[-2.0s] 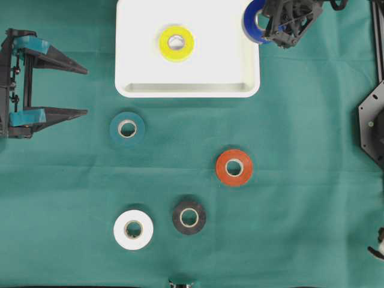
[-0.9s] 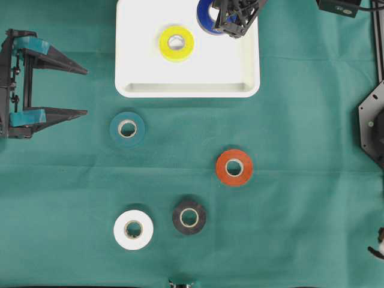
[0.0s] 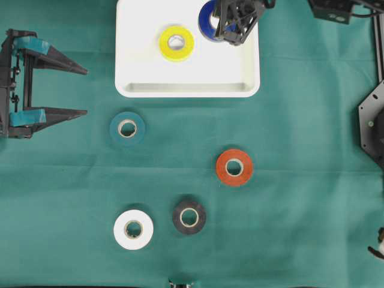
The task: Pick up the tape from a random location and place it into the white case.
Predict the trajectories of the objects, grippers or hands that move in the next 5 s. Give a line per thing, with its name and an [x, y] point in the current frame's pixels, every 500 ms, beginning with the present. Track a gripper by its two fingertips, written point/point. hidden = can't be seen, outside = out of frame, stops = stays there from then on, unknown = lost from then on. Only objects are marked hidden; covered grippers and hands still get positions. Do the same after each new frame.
blue tape roll: [218, 21] [215, 42] [216, 46] [217, 48] stops
robot's right gripper: [215, 14]/outside [211, 37]/[216, 24] [213, 42]/[218, 30] [212, 47]/[220, 24] [212, 48]/[226, 13] [226, 18]/outside [229, 16]/outside [214, 60]/[226, 17] [209, 108]/[215, 63] [230, 112]/[236, 66] [278, 111]/[282, 65]

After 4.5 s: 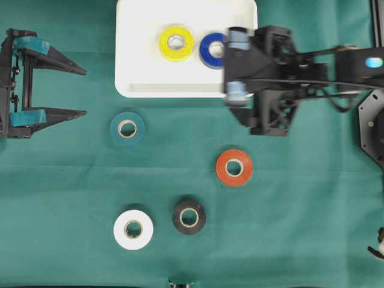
robot's left gripper: [87, 69]/[85, 118] [86, 69]/[84, 118] [86, 69]/[84, 118] [86, 69]/[84, 118] [87, 81]/[82, 130] [87, 82]/[81, 131] [99, 87]/[93, 136] [108, 91]/[101, 140] [106, 100]/[100, 147] [112, 107]/[107, 152] [113, 107]/[109, 152]
robot's right gripper: [230, 112]/[236, 66] [278, 111]/[282, 65] [286, 120]/[289, 78] stops

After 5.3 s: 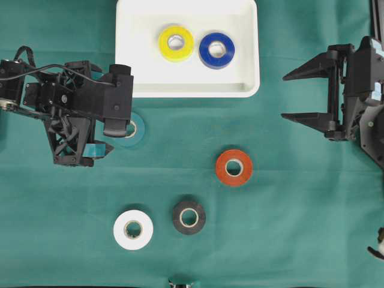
robot's left gripper: [114, 107]/[110, 152] [118, 108]/[113, 153] [125, 116]/[121, 158] [127, 121]/[124, 160] [127, 124]/[124, 162] [127, 124]/[125, 162] [124, 139]/[123, 147] [124, 139]/[123, 147] [121, 137]/[121, 146] [116, 132]/[115, 141] [110, 124]/[109, 135]

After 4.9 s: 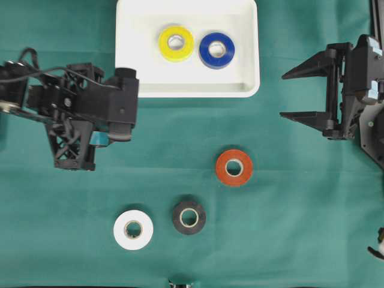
teal tape roll: hidden [103, 108] [102, 108] [102, 107] [105, 106] [108, 85] [110, 49] [114, 21] [126, 21] [138, 22] [145, 28]
robot's left gripper: [113, 127]/[111, 137] [102, 117]/[101, 128] [101, 116]/[100, 128] [101, 116]/[100, 128] [104, 116]/[102, 128] [109, 107]/[108, 119] [118, 49]/[119, 59] [116, 29]/[117, 39] [149, 26]/[151, 37] [149, 28]/[151, 38] [147, 36]/[148, 45]

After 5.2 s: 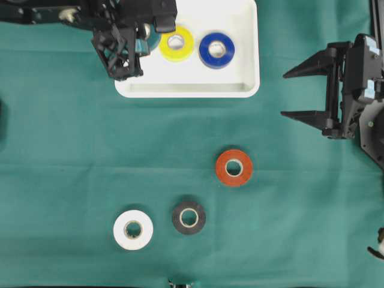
teal tape roll: [144, 35] [145, 50] [144, 55] [145, 57] stops
robot's left gripper: [146, 43]/[147, 52] [149, 57]/[150, 65] [148, 63]/[149, 71] [149, 65]/[150, 73] [147, 51]/[151, 89] [142, 31]/[145, 74] [132, 5]/[137, 54] [137, 21]/[139, 70] [145, 70]/[139, 120] [146, 70]/[140, 119] [139, 64]/[134, 116]

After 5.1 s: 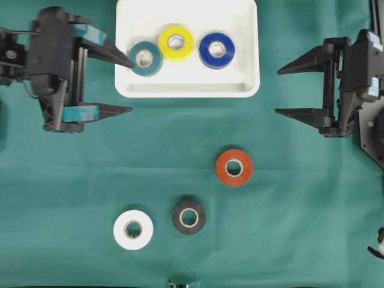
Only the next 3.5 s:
robot's left gripper: [134, 63]/[130, 115] [125, 72]/[122, 122] [124, 85]/[118, 137] [127, 82]/[121, 135] [130, 86]/[122, 140] [129, 87]/[121, 141] [128, 90]/[120, 141] [127, 91]/[120, 140]
robot's right gripper: [279, 114]/[282, 71] [269, 117]/[268, 73] [266, 113]/[266, 68] [264, 109]/[264, 64] [266, 110]/[266, 64] [268, 112]/[268, 66] [266, 112]/[266, 67] [264, 111]/[265, 70]

